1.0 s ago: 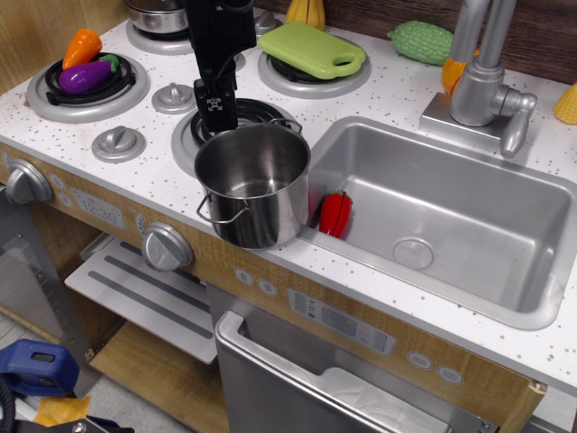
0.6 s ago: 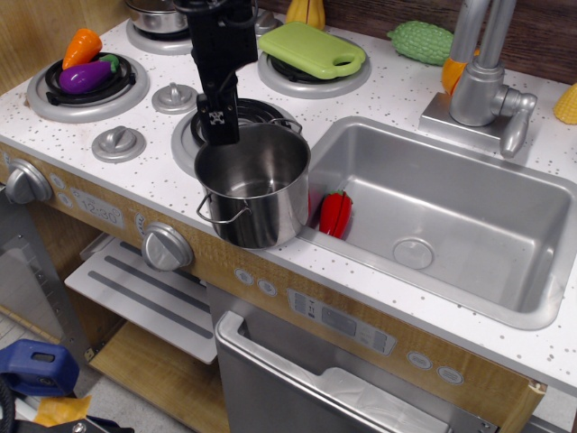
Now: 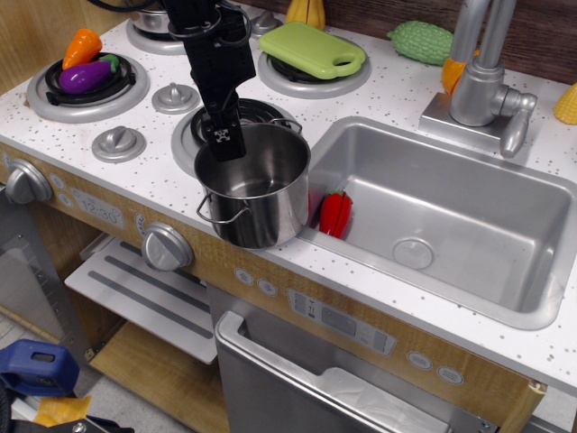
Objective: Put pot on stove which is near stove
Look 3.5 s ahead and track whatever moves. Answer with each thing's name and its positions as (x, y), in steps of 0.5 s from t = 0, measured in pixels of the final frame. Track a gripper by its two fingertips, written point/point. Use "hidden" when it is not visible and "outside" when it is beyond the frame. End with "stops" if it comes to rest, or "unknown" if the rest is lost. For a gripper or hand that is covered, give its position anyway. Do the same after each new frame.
steel pot with two handles: (254, 184) (248, 186) (228, 190) (226, 166) (221, 129) (218, 98) (215, 88) (219, 102)
black robot gripper: (230, 158)/(217, 137) (231, 162)/(220, 145) (227, 159)/(220, 149) (226, 134)/(223, 125) (224, 98)/(225, 89) (222, 68)/(226, 59) (219, 59)/(224, 51) (222, 69)/(225, 60)

